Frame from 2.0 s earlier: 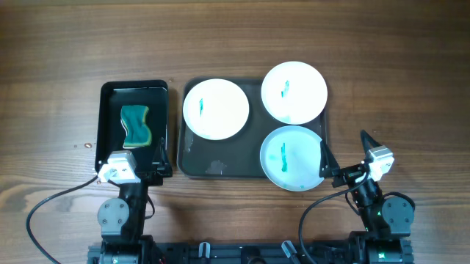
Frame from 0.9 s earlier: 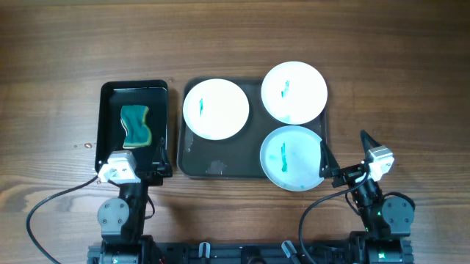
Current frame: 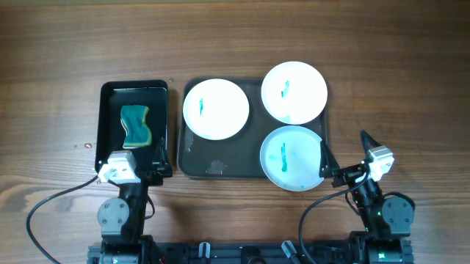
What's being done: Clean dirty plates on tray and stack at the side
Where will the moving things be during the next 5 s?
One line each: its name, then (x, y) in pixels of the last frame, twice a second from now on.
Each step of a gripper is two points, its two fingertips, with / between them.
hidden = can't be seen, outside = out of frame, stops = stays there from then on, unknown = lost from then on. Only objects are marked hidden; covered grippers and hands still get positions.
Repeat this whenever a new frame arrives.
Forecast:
robot's left gripper: (121, 142)/(159, 139) (121, 142)/(159, 139) (121, 142)/(159, 139) (121, 142)/(159, 139) (121, 142)/(159, 139) (121, 142)/(159, 139) (111, 136)/(151, 132) (105, 108)/(148, 99) (131, 114)/(167, 104) (103, 115)/(138, 98) (103, 117)/(136, 103)
robot's right gripper: (323, 141)/(360, 131) (323, 141)/(360, 131) (323, 141)/(360, 131) (323, 141)/(360, 131) (324, 141)/(361, 131) (324, 140)/(360, 132) (325, 135)/(364, 123) (320, 93)/(355, 87) (277, 88)/(296, 88) (247, 105)/(257, 106) (245, 106)/(246, 106)

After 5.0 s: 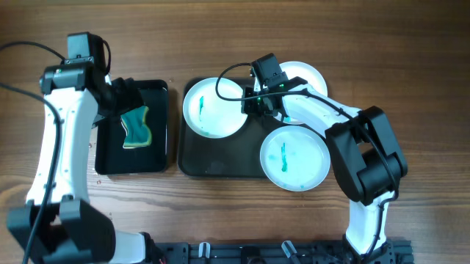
green and yellow sponge: (136, 126) (136, 126) (137, 128) (150, 131) (151, 132) (155, 131) (171, 124) (188, 117) (204, 116) (209, 115) (207, 118)
robot's left gripper: (103, 117)/(136, 103) (131, 130)/(145, 125) (139, 128)/(139, 128) (176, 92)/(176, 92) (132, 122)/(151, 116) (147, 137)/(162, 134) (151, 131)/(151, 131) (193, 104)/(193, 104) (207, 113)/(207, 113) (221, 119)/(221, 119) (212, 115)/(212, 115)
robot's right gripper: (245, 106)/(246, 106) (245, 106)/(246, 106) (244, 106)/(245, 106) (242, 109)/(243, 109) (242, 109)/(242, 109) (242, 109)/(242, 109) (242, 109)/(242, 109) (242, 112)/(242, 112) (247, 115)/(247, 115) stops

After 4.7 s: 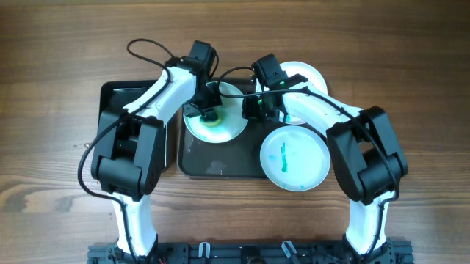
green and yellow sponge: (211, 115) (205, 120) (199, 125) (203, 122) (176, 112) (123, 98) (122, 98) (137, 97) (158, 94) stops
white plate: (216, 112) (216, 113) (216, 114) (216, 115) (218, 112) (222, 105) (233, 85) (267, 90) (348, 95) (367, 119) (361, 118)
robot's left gripper: (208, 110)/(208, 110) (230, 121)/(230, 121) (196, 122)/(196, 122) (231, 111)/(231, 111) (185, 107)/(185, 107) (118, 91)/(118, 91) (117, 90)/(117, 90) (133, 89)/(133, 89) (151, 88)/(151, 88) (155, 85)/(155, 85) (155, 85)/(155, 85)
robot's right gripper: (247, 115)/(247, 115) (247, 115)/(247, 115) (246, 115)/(247, 115) (247, 115)/(247, 115) (247, 115)/(247, 115) (258, 97)/(258, 97) (253, 87)/(254, 87) (265, 87)/(266, 87) (418, 119)/(418, 119) (385, 137)/(387, 140) (355, 149)/(361, 154)

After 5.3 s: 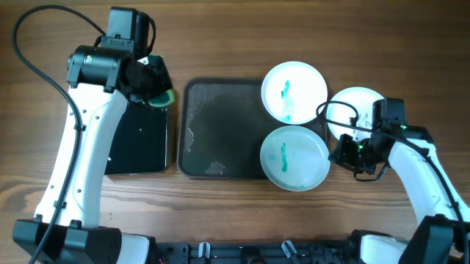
green and yellow sponge: (160, 92) (160, 92) (160, 92) (160, 92) (160, 92) (162, 93) (169, 97) (211, 121) (219, 137) (208, 132) (218, 130)
pale blue plate: (295, 158) (294, 158) (292, 157) (276, 154) (245, 146) (235, 143) (233, 143) (222, 128) (222, 130) stops
robot's left gripper: (155, 85)/(155, 85) (155, 85)/(155, 85) (155, 85)/(155, 85) (155, 85)/(155, 85) (155, 86)/(155, 86) (156, 86)/(156, 86) (163, 88)/(163, 88) (213, 119)/(213, 119) (228, 136)/(228, 136) (190, 129)/(191, 129) (228, 125)/(228, 125)
robot's right gripper: (330, 157)/(335, 160) (324, 161)/(329, 163) (327, 163)/(328, 164) (314, 163)/(314, 163) (257, 145)/(257, 145) (266, 132)/(276, 130) (263, 138)/(263, 138) (253, 129)/(253, 129) (252, 129)/(252, 129) stops

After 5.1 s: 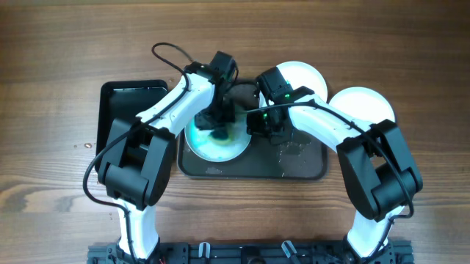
green and yellow sponge: (221, 131) (225, 115) (137, 92) stops
pale blue plate: (218, 131) (218, 133) (231, 133) (239, 107) (242, 98) (261, 109) (354, 92) (357, 102) (360, 111) (361, 117) (361, 117)
robot's left gripper: (221, 127)/(221, 127) (223, 119)/(223, 119) (136, 90)/(136, 90) stops
robot's right gripper: (249, 131)/(250, 131) (249, 132)/(249, 132) (259, 120)/(259, 120) (257, 98)/(257, 98) (253, 105)/(253, 105) (298, 96)/(298, 96) (404, 126)/(405, 127) (378, 113)/(391, 123) (323, 72)/(341, 75) (319, 84)/(329, 85) (321, 91)/(321, 91)

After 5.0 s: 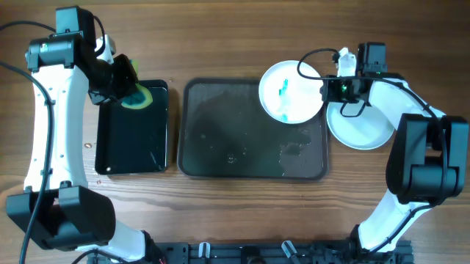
green and yellow sponge: (137, 92) (149, 90) (165, 92) (191, 102) (225, 120) (243, 128) (251, 130) (252, 128) (215, 111) (178, 95) (149, 85)
white plate: (292, 92) (262, 113) (245, 125) (245, 125) (246, 125) (246, 125) (245, 125) (245, 125) (243, 126) (247, 122) (257, 114)
robot's left gripper: (134, 89)/(134, 89) (142, 89)/(142, 89) (165, 87)/(165, 87) (188, 92)/(188, 92) (230, 117)/(230, 117) (252, 128)/(253, 128) (219, 125)/(219, 125) (254, 124)/(255, 124) (211, 120)/(211, 120) (166, 77)/(166, 77) (146, 77)/(146, 77)
robot's right gripper: (321, 91)/(321, 91) (282, 113)/(282, 113) (271, 120)/(281, 121) (277, 129)/(277, 129) (276, 129)/(277, 129) (277, 129)/(277, 129) (274, 130)/(274, 130) (275, 130)/(276, 130) (272, 130)/(272, 130) (281, 126)/(281, 126) (292, 102)/(292, 102)

